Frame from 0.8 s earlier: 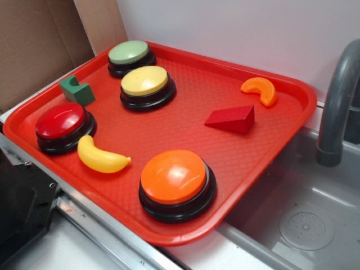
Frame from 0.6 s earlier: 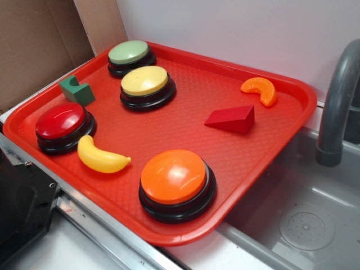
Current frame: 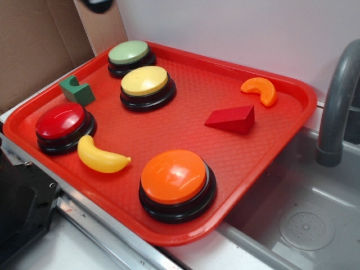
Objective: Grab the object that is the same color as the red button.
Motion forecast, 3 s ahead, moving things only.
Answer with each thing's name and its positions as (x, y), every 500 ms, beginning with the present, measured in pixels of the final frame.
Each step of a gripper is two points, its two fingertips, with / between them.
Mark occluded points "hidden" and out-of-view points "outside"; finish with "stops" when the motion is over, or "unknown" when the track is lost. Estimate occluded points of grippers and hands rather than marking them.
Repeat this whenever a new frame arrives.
red wedge block: (233, 119) (233, 119) (233, 119) (233, 119) (216, 108) (194, 93) (172, 78)
robot's right gripper: outside/(112, 9) (237, 42)/(229, 79) (246, 66)/(218, 97) (259, 103)/(232, 130) (265, 115)/(242, 143) (254, 132)/(237, 153) (216, 102)/(204, 126)

